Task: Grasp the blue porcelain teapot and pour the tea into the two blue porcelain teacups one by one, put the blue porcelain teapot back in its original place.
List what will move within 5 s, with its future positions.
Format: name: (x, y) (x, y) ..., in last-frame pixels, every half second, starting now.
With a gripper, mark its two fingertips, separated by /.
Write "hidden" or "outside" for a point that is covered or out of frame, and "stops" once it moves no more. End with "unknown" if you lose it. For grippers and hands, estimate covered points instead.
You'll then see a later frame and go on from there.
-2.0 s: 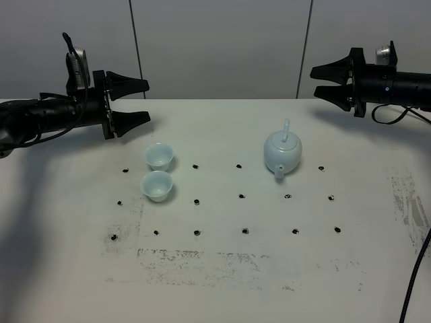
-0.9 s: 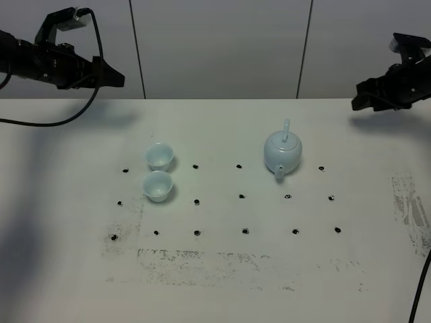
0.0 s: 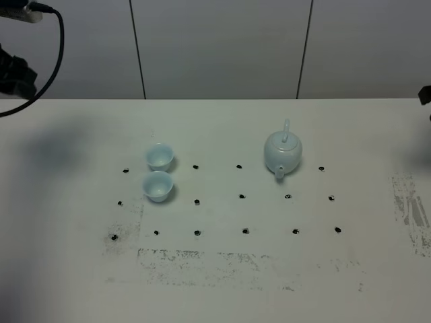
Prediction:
right gripper: (421, 100)/(430, 94) (417, 119)/(429, 130) (420, 116)/(430, 128) (416, 112)/(426, 125) (415, 110)/(426, 123) (415, 109)/(426, 121) (389, 108)/(400, 118) (342, 106)/(353, 112) (295, 103)/(307, 106) (270, 102)/(281, 104) (279, 112)/(289, 114)

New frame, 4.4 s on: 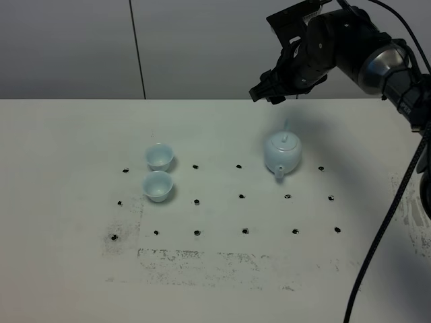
pale blue porcelain teapot: (283, 151) (284, 151) (285, 150) (287, 150) (291, 150) stops
right gripper: (269, 100)/(279, 102) (277, 110)/(288, 112) (286, 120)/(296, 122) (297, 126)/(306, 128) (311, 129)/(320, 131) (315, 120)/(324, 121) (318, 111)/(327, 109) (321, 103)/(331, 100) (327, 125)/(331, 111) (329, 144)/(329, 127) (324, 149)/(328, 136)

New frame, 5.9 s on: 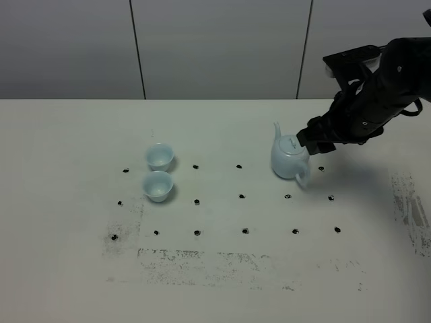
pale blue porcelain teapot: (290, 156) (290, 156) (290, 156) (290, 156) (290, 156) (288, 155) (287, 152) (264, 144) (219, 133) (195, 131) (193, 133)
right gripper: (314, 151)/(327, 147) (292, 164)/(308, 161) (291, 174)/(306, 172) (295, 178)/(306, 175) (298, 177)/(305, 175) (299, 177)/(304, 175) (298, 175)/(303, 173) (277, 165)/(282, 162) (237, 148)/(241, 145) (217, 141)/(220, 137) (217, 138)/(217, 133)

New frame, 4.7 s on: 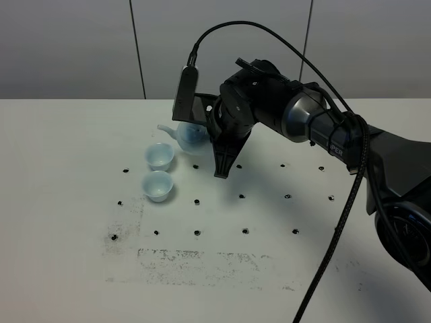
pale blue porcelain teapot: (193, 135) (192, 133) (192, 132) (193, 132) (193, 132) (195, 130) (195, 130) (195, 128) (195, 127) (194, 129) (189, 124)
right gripper: (217, 142)/(218, 137) (216, 135)/(216, 131) (216, 132)/(215, 128) (216, 130)/(214, 126) (216, 128)/(213, 124) (216, 126)/(213, 122) (216, 124)/(213, 121) stops

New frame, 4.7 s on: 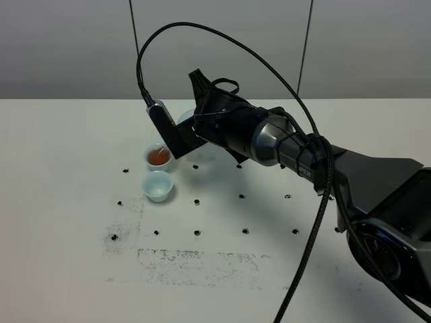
pale blue porcelain teapot: (194, 130) (186, 119) (189, 106) (197, 128) (201, 145) (201, 142) (197, 150) (194, 160) (196, 158) (197, 159) (197, 155)
right gripper: (215, 125)/(213, 121) (212, 121)/(212, 116) (212, 118)/(216, 114) (217, 143)/(221, 140) (218, 161)/(223, 158) (225, 149)/(227, 145) (223, 151)/(223, 146) (220, 157)/(218, 152) (220, 153)/(218, 149) (220, 153)/(217, 148) (219, 147)/(216, 143)

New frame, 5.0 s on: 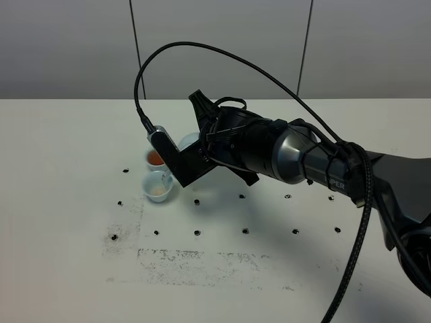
pale blue porcelain teapot: (197, 155) (198, 152) (198, 149) (196, 148) (196, 146) (195, 145) (195, 145) (195, 147) (195, 153) (201, 159) (209, 162)
right gripper: (219, 147)/(216, 143) (218, 144)/(215, 140) (218, 141)/(214, 137) (215, 139)/(212, 135) (214, 137)/(211, 134) (213, 136)/(210, 133) (213, 136)/(209, 133) (213, 138)/(209, 134) (218, 149)/(216, 145) (224, 164)/(225, 160) (227, 181)/(232, 178)

